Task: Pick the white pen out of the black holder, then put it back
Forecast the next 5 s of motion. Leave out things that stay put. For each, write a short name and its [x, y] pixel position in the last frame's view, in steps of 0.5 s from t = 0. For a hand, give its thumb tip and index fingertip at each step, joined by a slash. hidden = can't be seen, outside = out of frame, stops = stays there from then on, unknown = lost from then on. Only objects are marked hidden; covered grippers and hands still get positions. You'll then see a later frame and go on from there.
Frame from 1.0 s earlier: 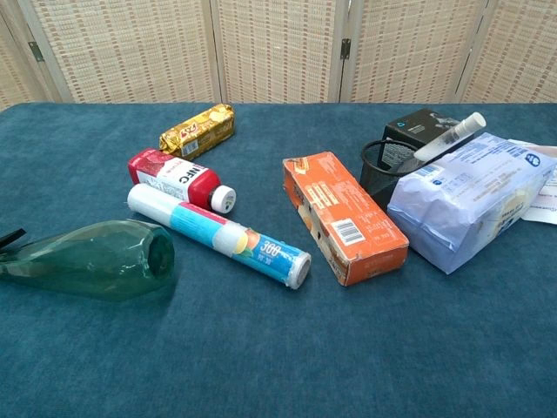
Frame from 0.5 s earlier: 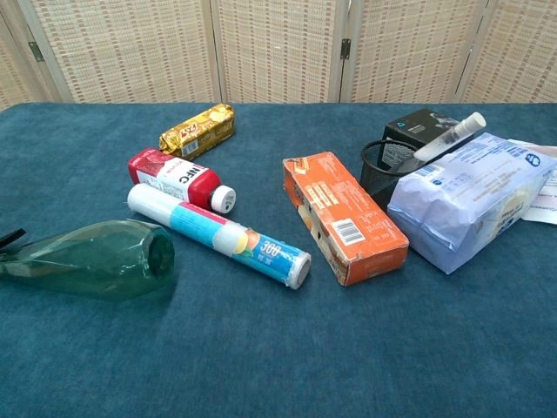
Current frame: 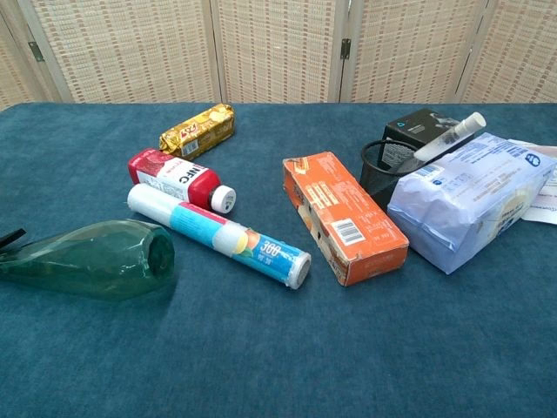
white translucent pen: [427, 152] [427, 152] [427, 152] [428, 151] [437, 126] [475, 62] [528, 17] [542, 17] [548, 20] [555, 25] [551, 20]
five-fingered robot hand: outside [467, 156]/[445, 124] [450, 155]/[434, 135] [434, 153]/[424, 144] [442, 125]/[433, 118] [484, 51]/[473, 49] [539, 5]/[529, 0] [554, 8]/[547, 0] [555, 9]/[553, 1] [555, 14]/[555, 2] [555, 8]/[552, 1]

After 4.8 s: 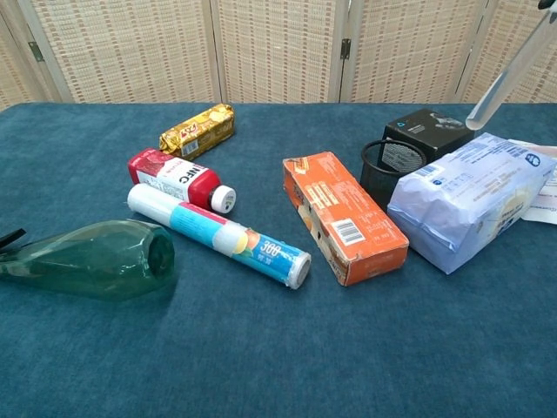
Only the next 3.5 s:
white translucent pen: [552, 17] [549, 24] [538, 23] [452, 47] [415, 96] [419, 125] [426, 142] [422, 139]
five-fingered robot hand: [555, 6]/[554, 0] [555, 11]/[548, 3] [546, 9]/[534, 3] [456, 34]/[447, 26] [416, 82]/[409, 74] [430, 91]/[425, 57] [449, 91]/[445, 30] outside

